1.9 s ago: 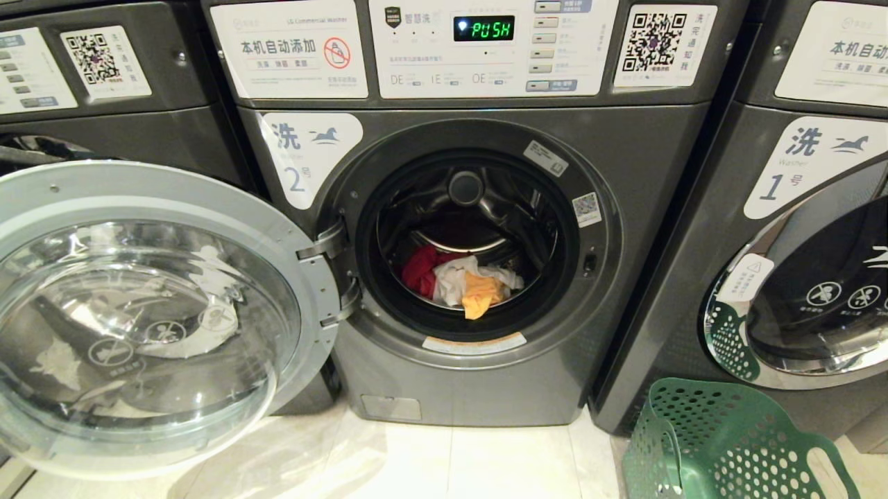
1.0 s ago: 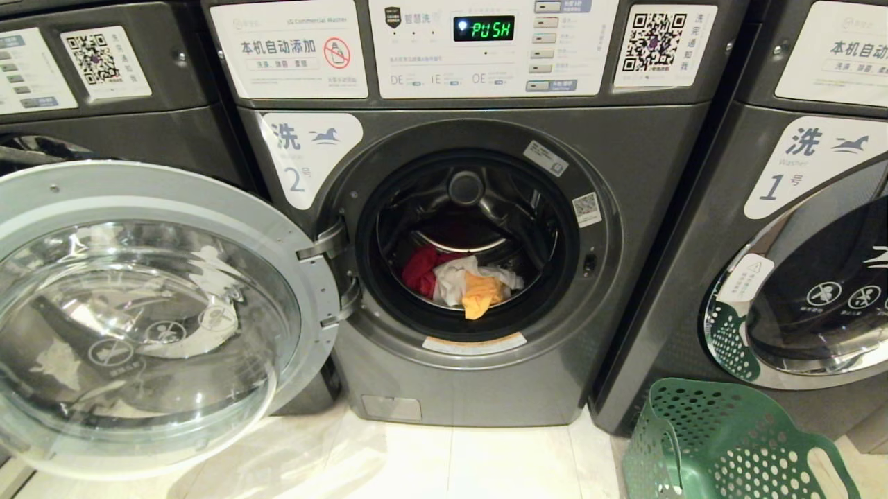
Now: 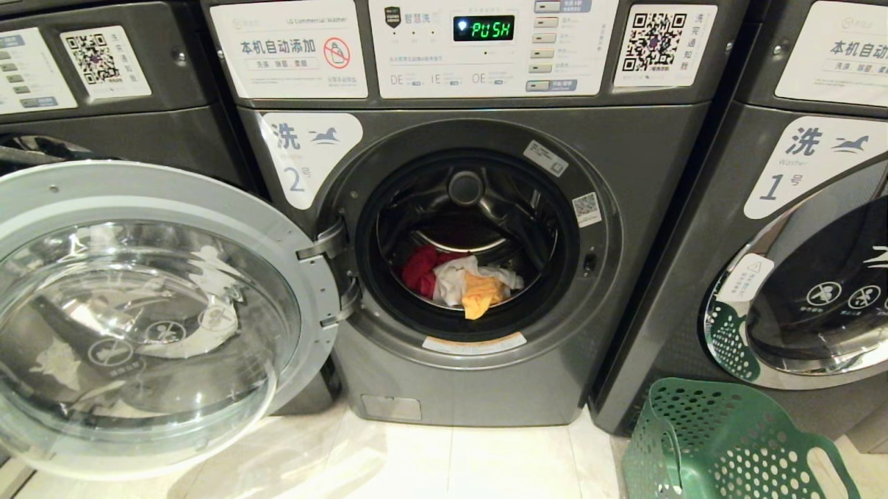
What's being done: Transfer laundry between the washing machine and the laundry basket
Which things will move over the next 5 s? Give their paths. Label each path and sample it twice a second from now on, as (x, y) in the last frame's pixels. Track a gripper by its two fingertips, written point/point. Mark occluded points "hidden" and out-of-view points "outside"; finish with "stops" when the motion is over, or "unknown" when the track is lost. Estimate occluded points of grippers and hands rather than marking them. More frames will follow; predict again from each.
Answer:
yellow cloth: (480, 294) (480, 294) (480, 294) (480, 293) (481, 284) (483, 264) (486, 247) (488, 231) stops
white shirt with blue print: (466, 281) (466, 281) (466, 281) (466, 280) (467, 271) (468, 250) (469, 231) (470, 212) stops
red garment: (426, 269) (426, 269) (426, 269) (426, 268) (425, 259) (423, 236) (422, 216) (421, 197) stops

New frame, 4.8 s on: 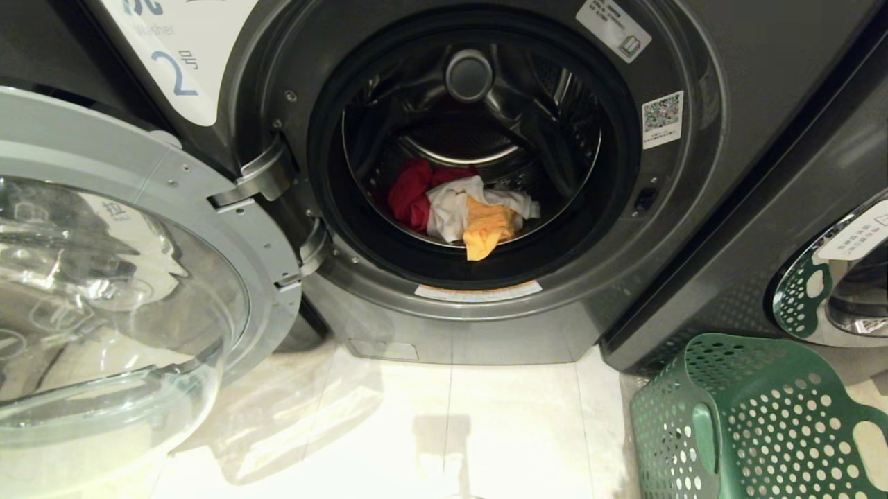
robot's right gripper: outside (841, 422)/(841, 418) (601, 388)/(605, 364) (489, 327)/(525, 295) (464, 283)/(518, 262) (454, 245)/(511, 232) (466, 238)/(519, 233) (464, 252)/(515, 248) (469, 255)/(506, 252) (487, 254)/(488, 254) (482, 221)/(484, 221)

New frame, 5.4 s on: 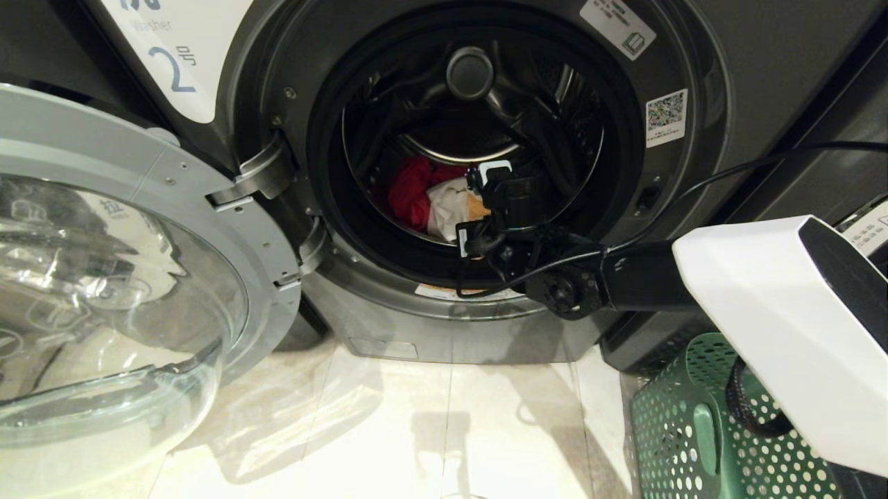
white shirt with blue print: (470, 208) (470, 208) (470, 208) (470, 208) (470, 208) (470, 208) (470, 208) (470, 208) (470, 208) (470, 208) (488, 208)
robot's right gripper: (480, 217)/(482, 217) (524, 264)/(544, 257) (701, 388)/(762, 355) outside outside outside outside outside stops

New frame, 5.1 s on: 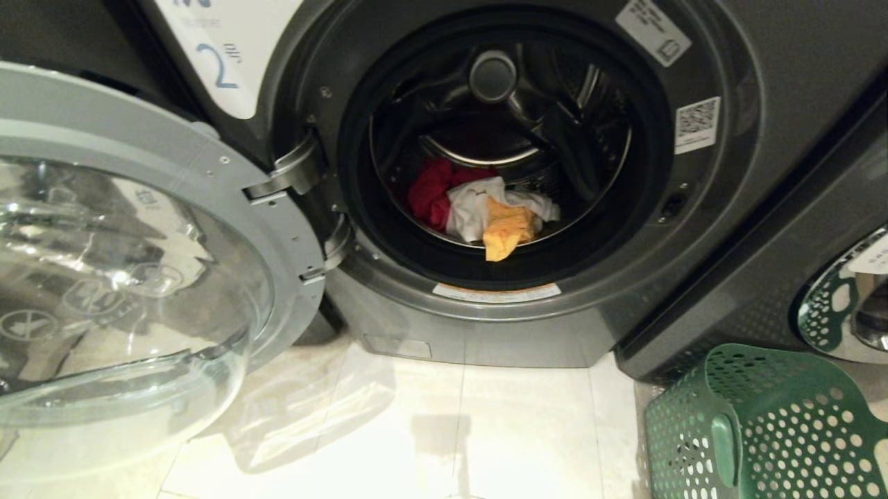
yellow cloth: (508, 229) (641, 253) (701, 268) (714, 292) stops
white shirt with blue print: (491, 208) (625, 229) (683, 243) (696, 265) stops
red garment: (440, 191) (573, 199) (630, 205) (642, 225) stops
robot's right gripper: outside outside outside outside outside outside outside (795, 445)/(797, 443) (733, 364)/(736, 364) (721, 295)/(724, 295) (703, 271)/(706, 271)

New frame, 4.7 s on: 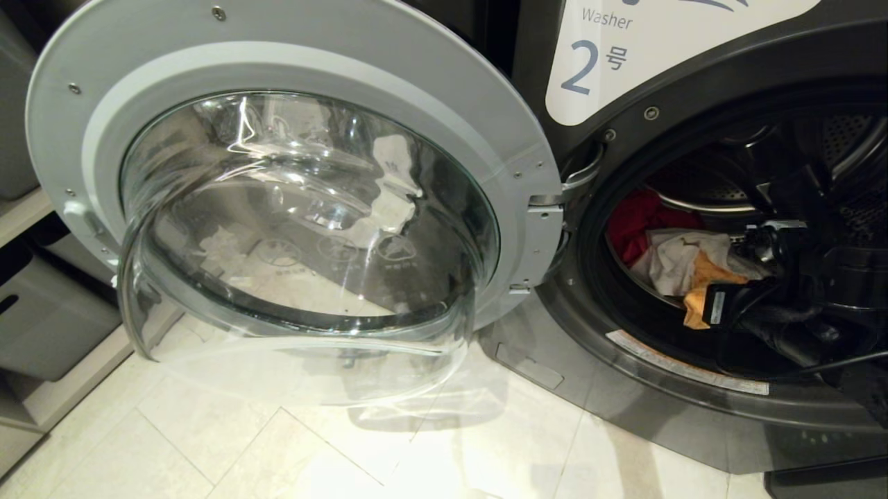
robot's right gripper: (716, 282)/(719, 282) (692, 261)/(695, 261) (674, 248)/(717, 252) (677, 261)/(737, 273) (673, 261)/(734, 284) (657, 247)/(714, 270) (668, 249)/(723, 271) (678, 259)/(733, 280) (695, 267)/(713, 274) (703, 265)/(708, 267) (685, 266)/(691, 267)

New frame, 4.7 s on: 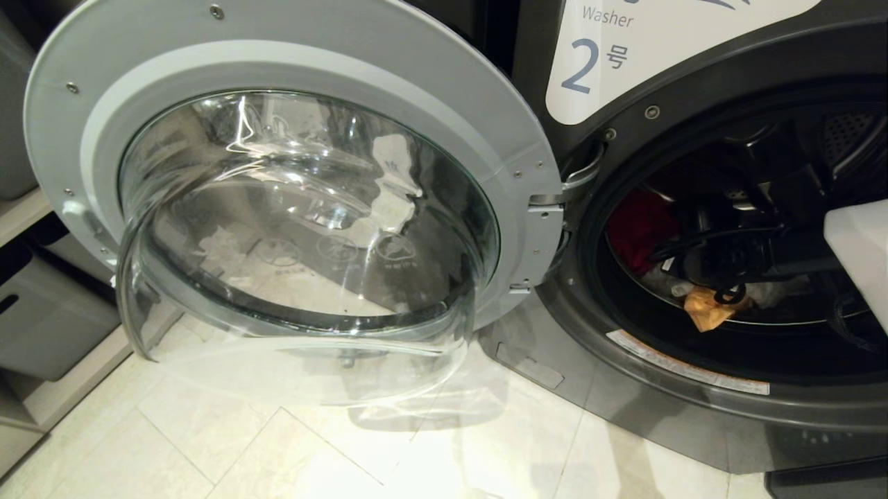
yellow cloth: (717, 301) (710, 312) (765, 344) (849, 394) (732, 354) hidden hidden hidden (856, 370) hidden hidden
white shirt with blue print: (702, 276) (701, 271) (731, 277) (787, 316) (805, 396) (794, 416) (779, 424) (766, 431) (770, 449) (762, 456) (760, 448)
red garment: (642, 230) (646, 230) (651, 235) (655, 250) (662, 263) (664, 266) (623, 258) (561, 245) (481, 235) (432, 236) (430, 236)
robot's right gripper: (695, 267)/(700, 268) (693, 265)/(699, 267) (776, 283)/(784, 285) outside outside stops

